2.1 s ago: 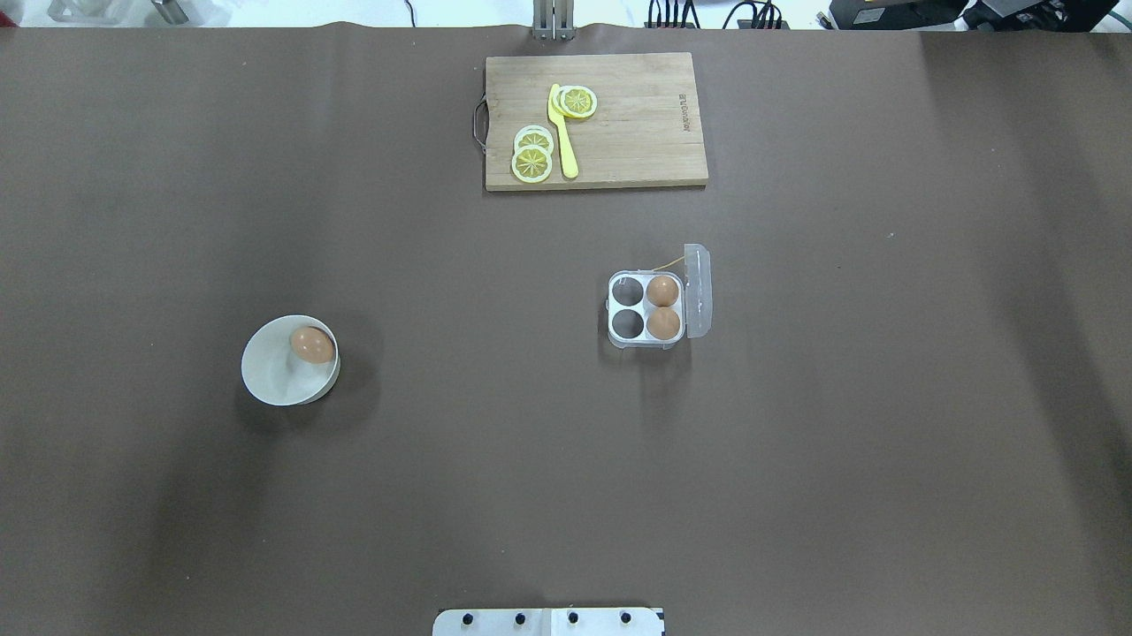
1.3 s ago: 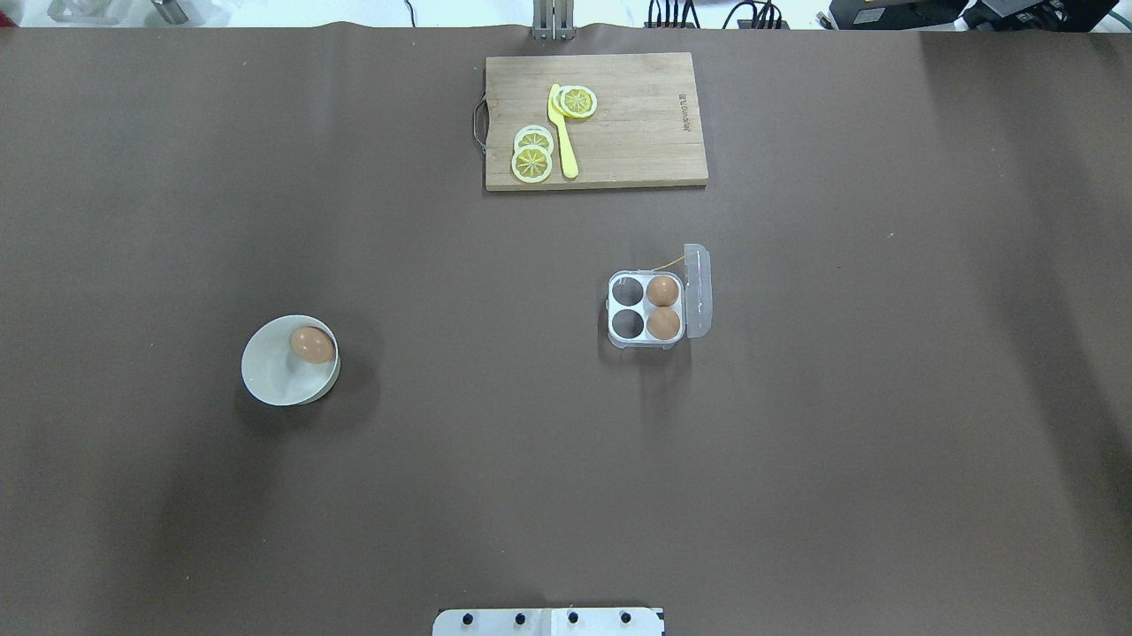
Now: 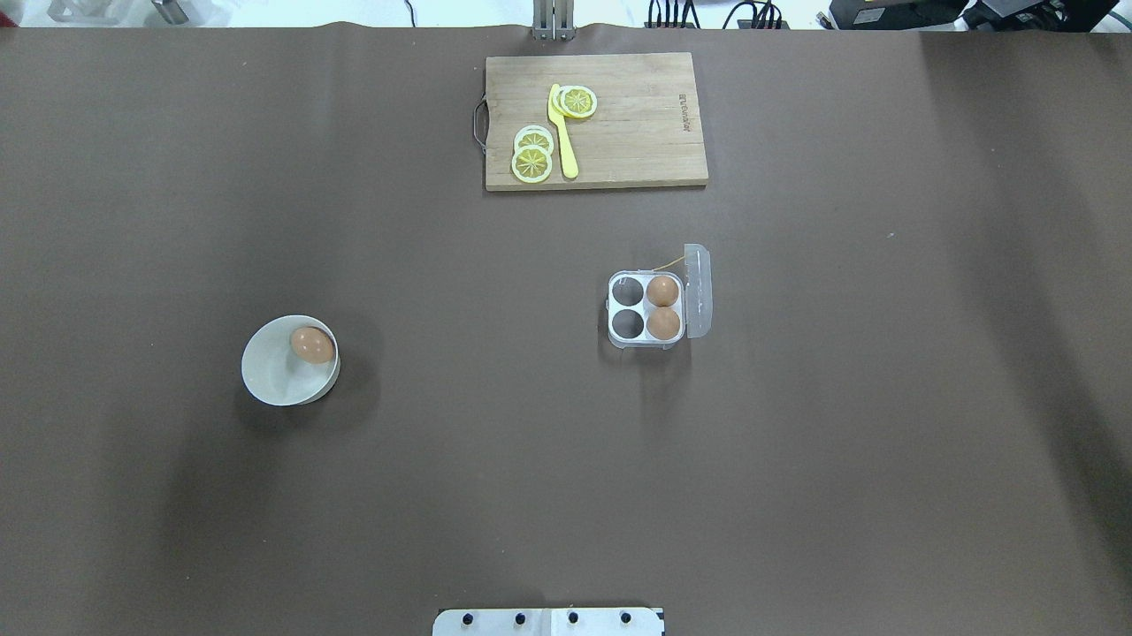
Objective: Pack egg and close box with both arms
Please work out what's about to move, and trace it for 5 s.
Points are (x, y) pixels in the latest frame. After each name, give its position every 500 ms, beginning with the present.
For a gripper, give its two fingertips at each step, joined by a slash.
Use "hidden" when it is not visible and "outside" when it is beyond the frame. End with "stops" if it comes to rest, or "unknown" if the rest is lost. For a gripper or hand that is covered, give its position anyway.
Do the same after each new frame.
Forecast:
robot's left gripper: outside outside (34, 221)/(97, 217) (174, 276)/(241, 254) (239, 341)/(304, 309) (254, 369)/(315, 335) (262, 376)/(314, 347) stops
robot's right gripper: outside outside (1103, 244)/outside stops

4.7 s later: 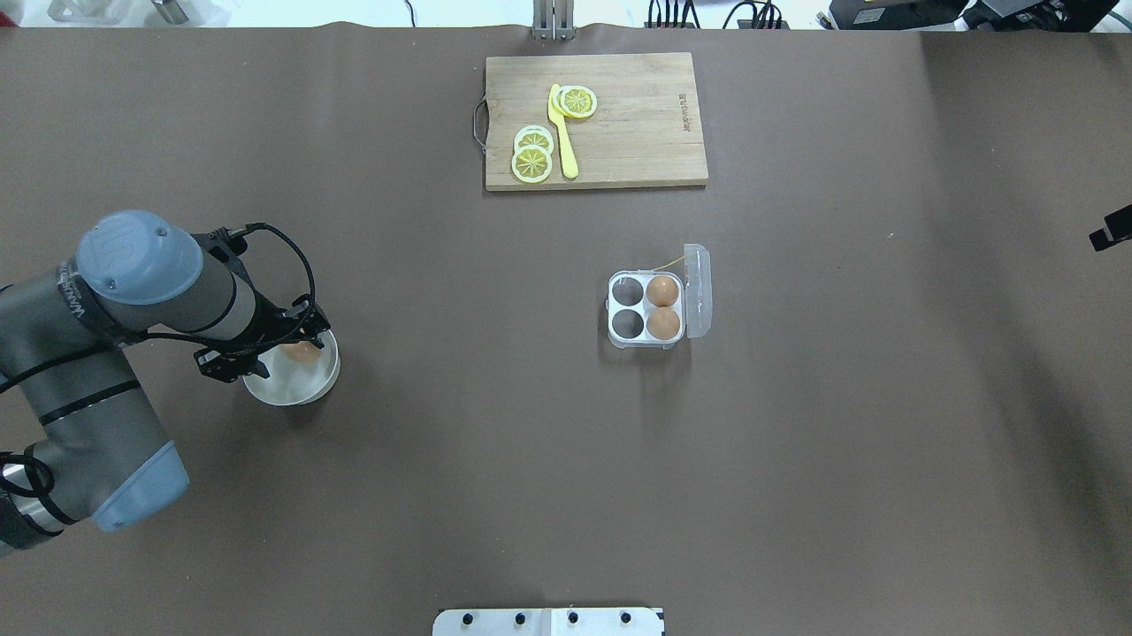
brown egg: (301, 350) (291, 353) (291, 353) (300, 345) (337, 305) (395, 261) (458, 257) (543, 260) (616, 266) (628, 280) (633, 288)
robot's left gripper: (269, 372)/(319, 345) (271, 370)/(318, 346) (279, 368)/(312, 350) (285, 363)/(316, 347) (312, 317)/(343, 307) (381, 273)/(410, 268) (446, 268)/(476, 266) (535, 281)/(563, 288) (605, 271)/(634, 282) (618, 286)/(646, 298) (622, 298)/(650, 311)

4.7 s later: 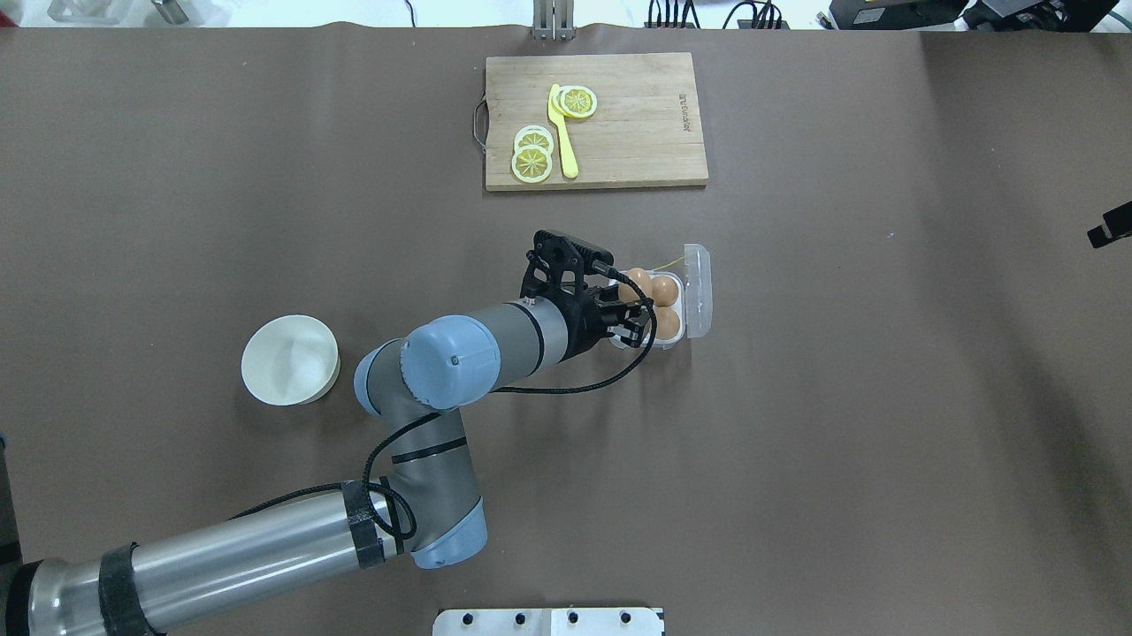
brown egg: (633, 286) (633, 290) (633, 294) (631, 322) stops
robot's left gripper: (621, 293)/(649, 305) (622, 300)/(650, 312) (621, 300)/(649, 313) (611, 298)/(654, 317) (608, 294)/(659, 317) (612, 292)/(655, 304) (624, 285)/(624, 285) (497, 226)/(497, 225) (252, 160)/(283, 146) (4, 159)/(62, 156) outside/(31, 168)
robot's right gripper: (1093, 241)/outside (1093, 241)/outside (1093, 241)/outside (1094, 241)/outside (1094, 241)/outside (1092, 241)/outside (1070, 232)/(1130, 222) (982, 230)/(1043, 231) (873, 236)/(937, 244) (732, 292)/(789, 299) (603, 316)/(608, 316)

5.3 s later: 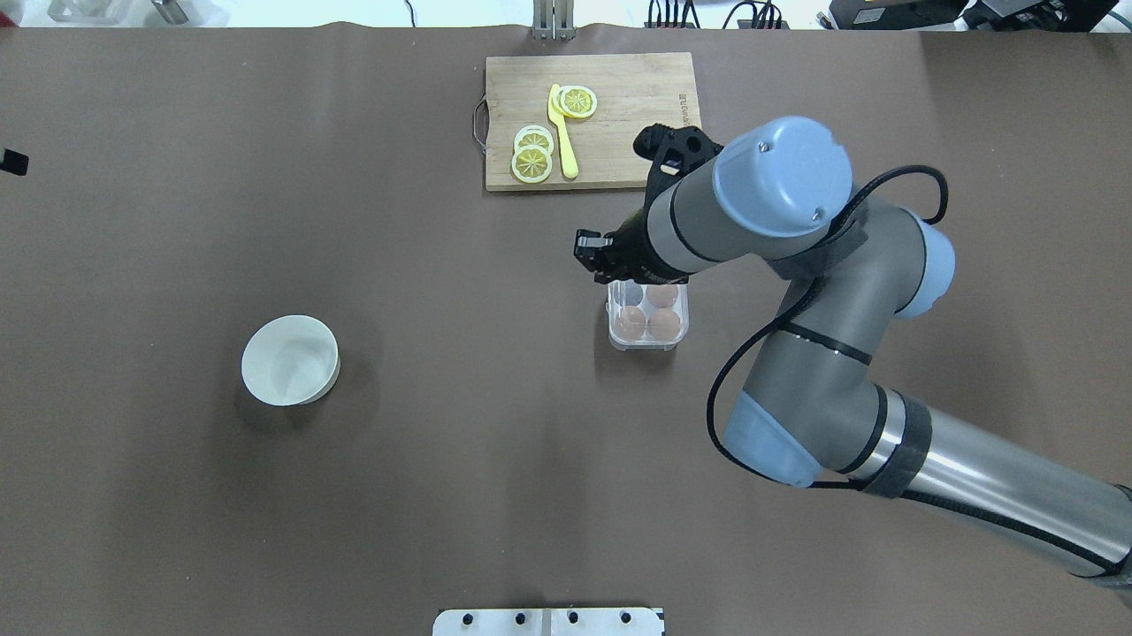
robot's left gripper: outside/(27, 169) outside outside outside outside outside outside stops
robot's right gripper: (599, 279)/(599, 279) (705, 204)/(732, 209) (871, 163)/(943, 163) (1075, 172)/outside outside outside outside outside outside outside outside

